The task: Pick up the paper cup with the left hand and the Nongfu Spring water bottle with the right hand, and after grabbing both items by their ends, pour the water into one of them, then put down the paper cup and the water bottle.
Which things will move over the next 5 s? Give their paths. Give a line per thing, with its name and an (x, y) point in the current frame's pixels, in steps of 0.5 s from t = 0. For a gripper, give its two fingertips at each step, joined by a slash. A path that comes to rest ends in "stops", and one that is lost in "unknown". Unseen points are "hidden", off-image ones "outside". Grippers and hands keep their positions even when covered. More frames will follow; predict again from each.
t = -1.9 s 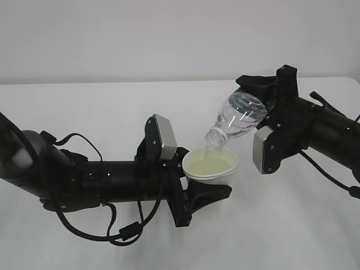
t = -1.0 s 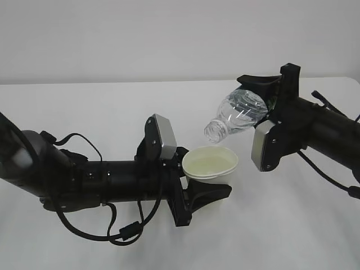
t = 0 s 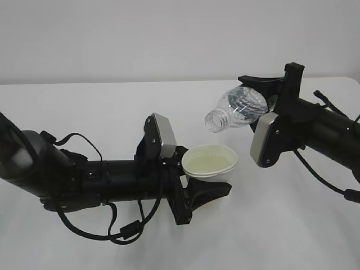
clear water bottle with green label: (249, 105) (249, 102) (250, 98) (252, 95) (254, 92) (256, 88) (261, 82) (266, 77) (279, 72) (293, 66) (307, 61)
robot's right gripper: (237, 103)/(242, 81) (236, 103)/(243, 81) (237, 102)/(245, 80) (236, 101)/(247, 79) (236, 101)/(248, 79) (237, 99)/(251, 79) (240, 95)/(255, 78) (242, 92)/(259, 77) (248, 87)/(267, 75) (268, 78)/(289, 70) (283, 75)/(305, 67)

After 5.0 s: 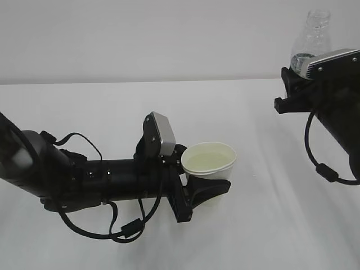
white paper cup: (208, 171) (207, 169) (205, 163) (201, 156) (185, 144) (162, 131) (144, 124) (125, 116) (105, 108) (85, 102) (68, 98)
robot's left gripper: (217, 165)/(227, 184) (216, 164)/(227, 183) (213, 157)/(225, 175) (209, 150)/(221, 166) (192, 139)/(205, 153) (167, 128)/(180, 139) (151, 123)/(164, 133) (129, 115)/(143, 124) (110, 108)/(124, 115) (87, 103)/(103, 108) (64, 98)/(81, 102)
robot's right gripper: (284, 75)/(306, 67) (290, 75)/(313, 68) stops

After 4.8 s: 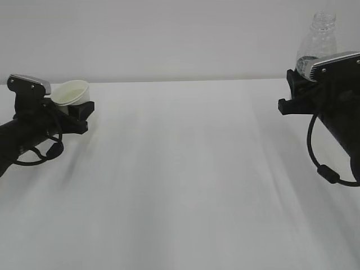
white paper cup: (73, 98) (61, 96) (53, 99) (57, 115) (57, 117) stops
robot's left gripper: (74, 100)/(91, 105) (55, 97)/(73, 100) (54, 97)/(72, 100) (58, 115)/(75, 117) (58, 115)/(75, 117) (52, 115)/(77, 118) (50, 116)/(76, 119) (43, 124)/(70, 127) (34, 136)/(61, 139) (29, 129)/(56, 132) (29, 129)/(57, 133)

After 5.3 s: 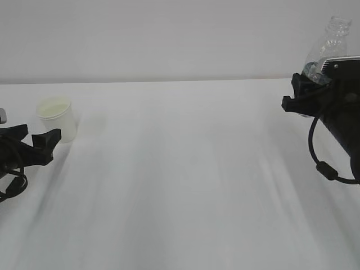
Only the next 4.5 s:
clear water bottle with green label: (321, 67) (313, 84) (306, 97) (300, 96) (295, 99) (290, 108) (286, 114) stops
robot's right gripper: (296, 81)/(318, 78) (291, 96)/(312, 94) (286, 110)/(307, 108) (281, 107)/(301, 105) (271, 115)/(290, 112) (268, 122)/(287, 119) (262, 123)/(290, 117) (266, 121)/(295, 116) (269, 132)/(297, 128) (279, 127)/(308, 123)

